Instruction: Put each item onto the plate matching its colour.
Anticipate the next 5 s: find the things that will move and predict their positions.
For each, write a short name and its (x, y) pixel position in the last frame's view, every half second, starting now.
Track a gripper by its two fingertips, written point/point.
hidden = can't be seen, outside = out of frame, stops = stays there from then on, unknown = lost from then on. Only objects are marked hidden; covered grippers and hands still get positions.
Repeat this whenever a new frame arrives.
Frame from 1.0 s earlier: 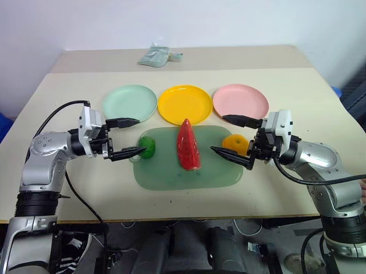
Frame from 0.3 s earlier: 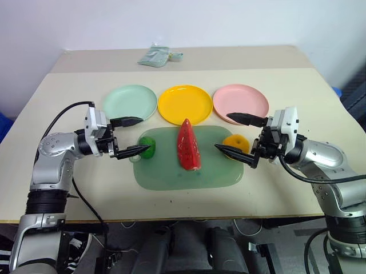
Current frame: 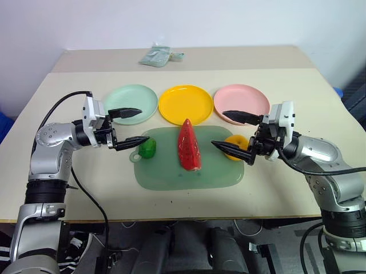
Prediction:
green lime: (147, 147) (147, 147) (147, 146) (138, 102) (127, 101) (129, 108) (129, 108) (129, 108) (129, 108) (127, 108) (125, 109)
left gripper: (142, 111)/(150, 137) (145, 129)/(153, 151) (149, 135)/(156, 154) (135, 95)/(150, 109) (122, 91)/(138, 98) (131, 96)/(147, 105) (150, 104)/(160, 122) (166, 111)/(172, 137) (165, 115)/(169, 142) (153, 122)/(157, 148) (155, 120)/(160, 147)
right gripper: (222, 112)/(210, 142) (214, 122)/(206, 150) (213, 123)/(205, 152) (213, 107)/(202, 138) (221, 82)/(201, 106) (220, 86)/(201, 109) (219, 91)/(201, 114) (218, 96)/(201, 119) (210, 100)/(191, 117) (197, 120)/(177, 132) (192, 136)/(174, 149)

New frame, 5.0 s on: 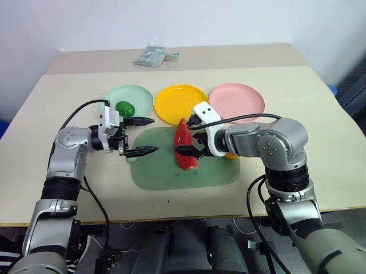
red watermelon slice: (185, 146) (186, 143) (191, 134) (234, 86) (247, 90) (249, 98) (246, 96) (247, 96) (246, 96) (245, 96) (242, 95)
orange mandarin: (232, 146) (232, 146) (232, 146) (232, 146) (232, 146) (232, 146) (233, 146) (231, 140) (210, 122) (182, 109) (179, 110)
left gripper: (155, 120)/(160, 147) (156, 119)/(160, 146) (156, 118)/(162, 144) (158, 112)/(166, 138) (162, 108)/(172, 135) (166, 111)/(174, 137) (176, 116)/(182, 143) (171, 118)/(176, 145) (160, 112)/(170, 136) (151, 109)/(165, 130) (150, 110)/(164, 131)
right gripper: (192, 136)/(174, 149) (190, 136)/(184, 143) (197, 126)/(188, 135) (238, 83)/(231, 91) (245, 82)/(233, 91) (250, 64)/(228, 82) (240, 119)/(226, 142) (233, 126)/(219, 145) (211, 110)/(198, 124) (190, 86)/(174, 98) (201, 71)/(182, 86)

